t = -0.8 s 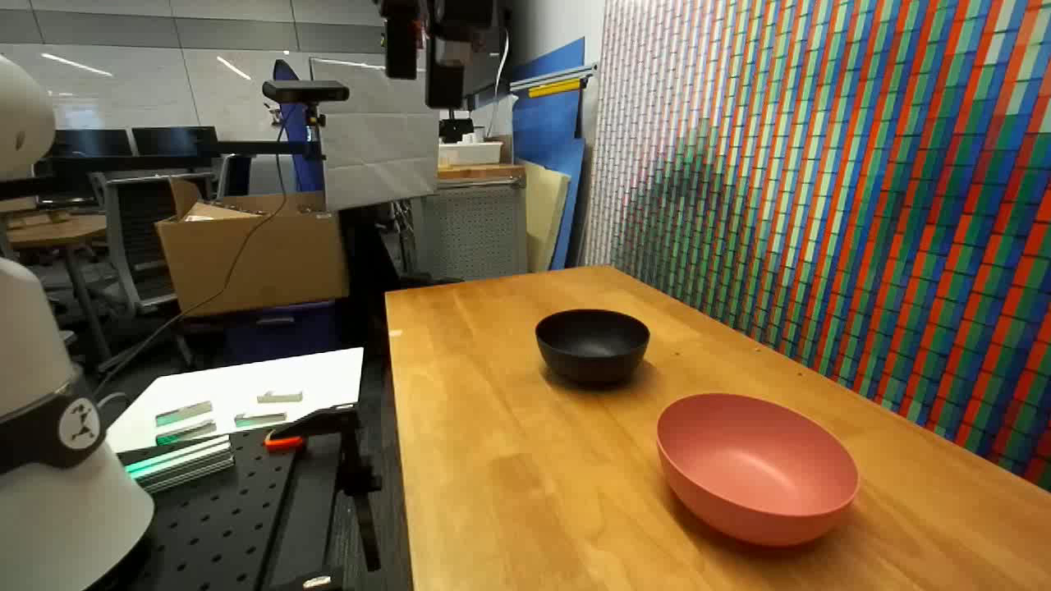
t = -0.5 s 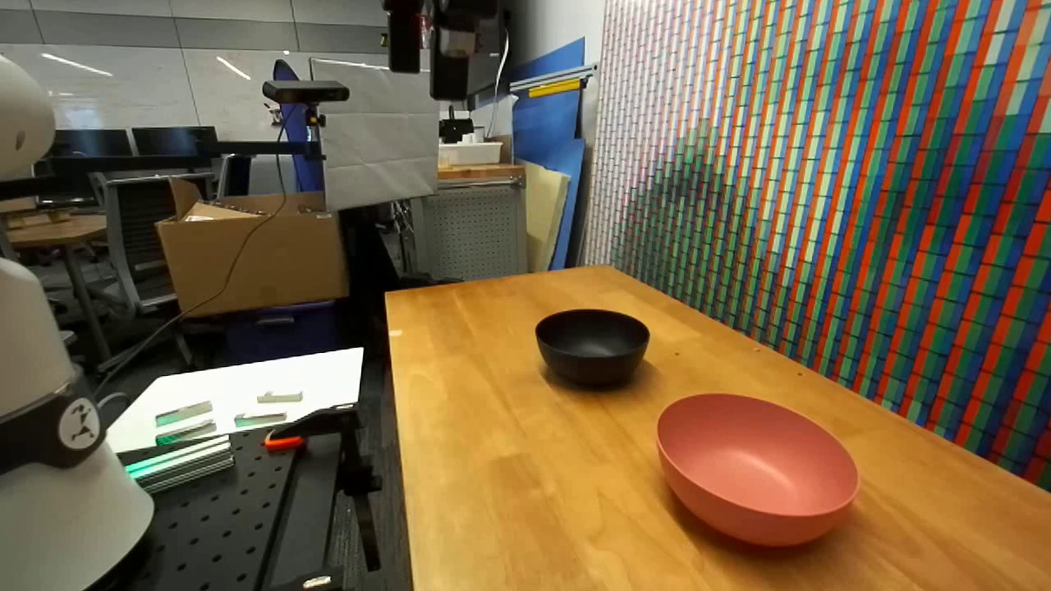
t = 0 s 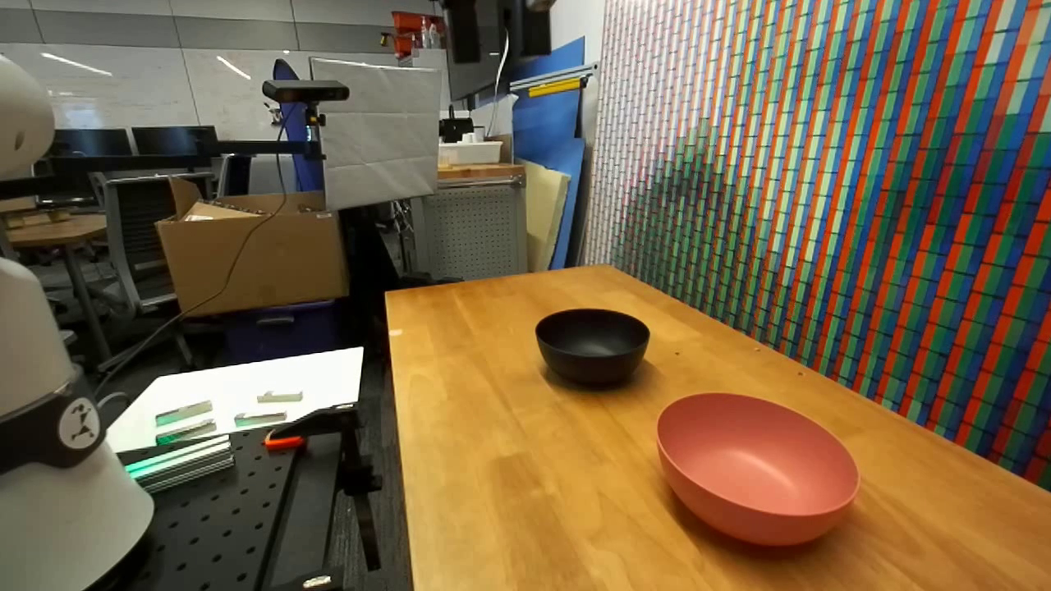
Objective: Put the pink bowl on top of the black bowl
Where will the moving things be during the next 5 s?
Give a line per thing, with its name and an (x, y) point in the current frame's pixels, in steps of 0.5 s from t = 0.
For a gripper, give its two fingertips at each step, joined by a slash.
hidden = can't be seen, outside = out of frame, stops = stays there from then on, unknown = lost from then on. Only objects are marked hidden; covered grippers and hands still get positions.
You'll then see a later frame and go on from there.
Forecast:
pink bowl: (757, 468) (757, 468) (757, 468) (757, 468) (757, 468) (760, 469) (763, 469) (760, 419) (728, 312) (657, 275) (607, 278)
gripper: (534, 56)/(470, 65) (724, 26)/(633, 75) (751, 251)/(666, 260) (689, 387)/(622, 369) (691, 438)/(628, 415) (700, 453)/(666, 441) (688, 443)/(684, 442) (686, 406)/(682, 405) (673, 284)/(670, 283) (600, 261)/(597, 260) (551, 268)/(548, 267)

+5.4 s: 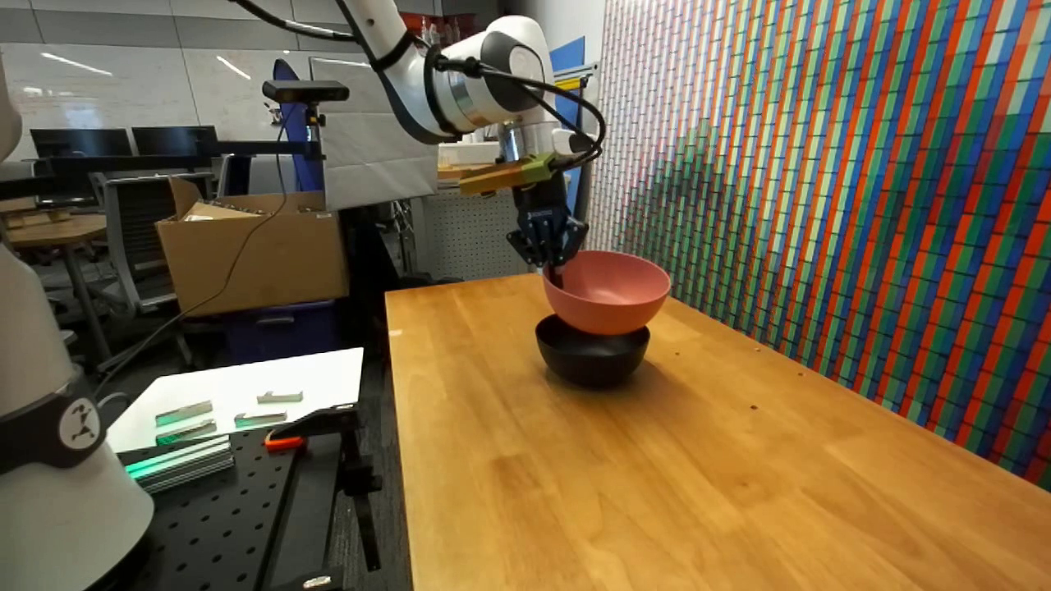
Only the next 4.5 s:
pink bowl: (606, 292) (598, 309) (591, 325) (588, 332) (601, 336) (609, 338) stops
black bowl: (593, 346) (593, 346) (593, 346) (593, 346) (606, 350) (614, 353) stops
gripper: (558, 291)/(555, 291) (553, 311)/(550, 311) (550, 313)/(538, 313) (575, 304)/(534, 305) (616, 298)/(563, 297) (617, 263)/(564, 253) (634, 172)/(575, 169) (640, 99)/(575, 107) (635, 89)/(570, 98) (635, 90)/(570, 99)

